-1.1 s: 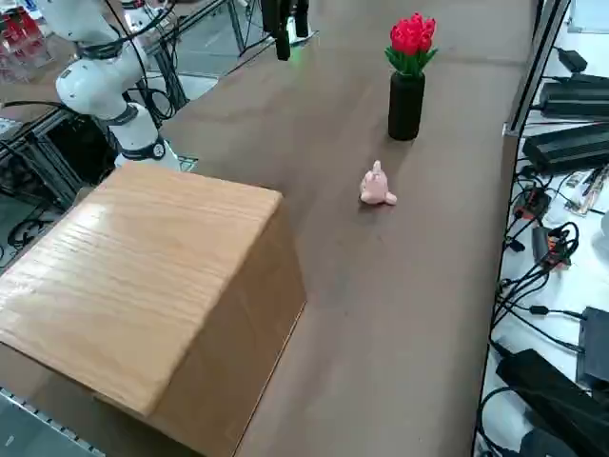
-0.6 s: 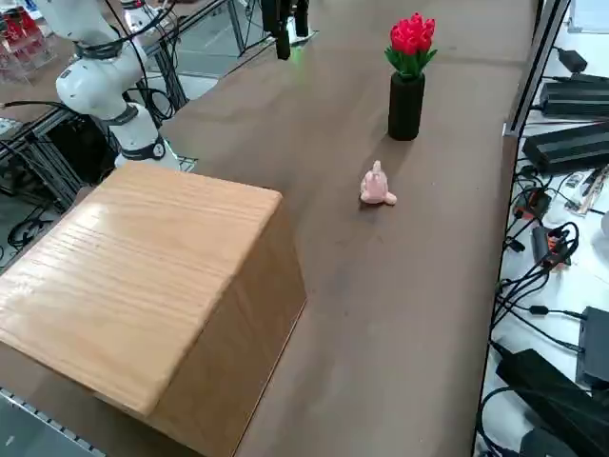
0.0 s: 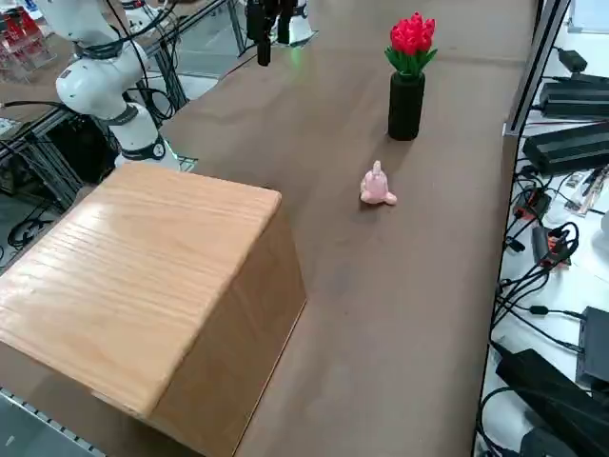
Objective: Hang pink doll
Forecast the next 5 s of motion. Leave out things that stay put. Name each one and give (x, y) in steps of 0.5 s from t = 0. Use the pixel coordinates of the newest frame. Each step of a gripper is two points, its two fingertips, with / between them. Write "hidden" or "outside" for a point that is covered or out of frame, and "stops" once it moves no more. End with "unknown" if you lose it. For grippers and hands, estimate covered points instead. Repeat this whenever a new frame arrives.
pink plush doll: (377, 188) (377, 188) (377, 188) (377, 188) (377, 188) (377, 188) (377, 188) (377, 187) (376, 187) (351, 173) (325, 160)
gripper: (263, 65)/(284, 44) (269, 70)/(300, 55) (319, 100)/(356, 93) (348, 146)/(382, 146) (362, 165)/(396, 166) (360, 170)/(392, 172) (362, 176)/(387, 178) (366, 179)/(383, 180) (373, 179)/(375, 179) (359, 178)/(362, 179) (332, 149)/(334, 150)

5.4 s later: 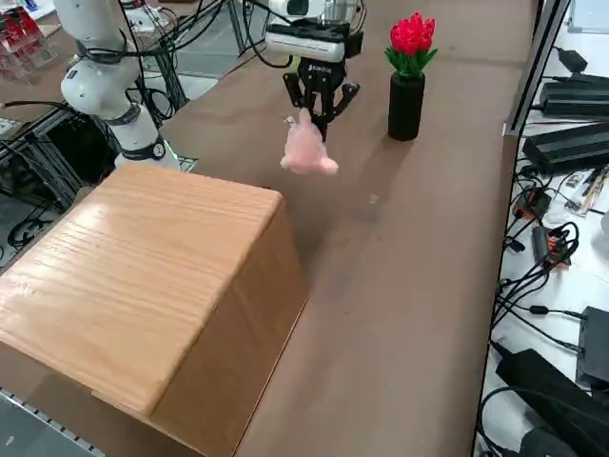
pink plush doll: (306, 149) (308, 167) (309, 184) (307, 192) (302, 192) (296, 192) (295, 201) (295, 209) (294, 217) stops
gripper: (314, 140)/(317, 141) (312, 157)/(314, 157) (310, 172)/(313, 173) (315, 186)/(318, 187) (308, 180)/(310, 181) (302, 181)/(304, 181) (297, 198)/(300, 198) (295, 198)/(306, 201) (281, 166)/(323, 172) (291, 98)/(335, 89) (282, 84)/(310, 67)

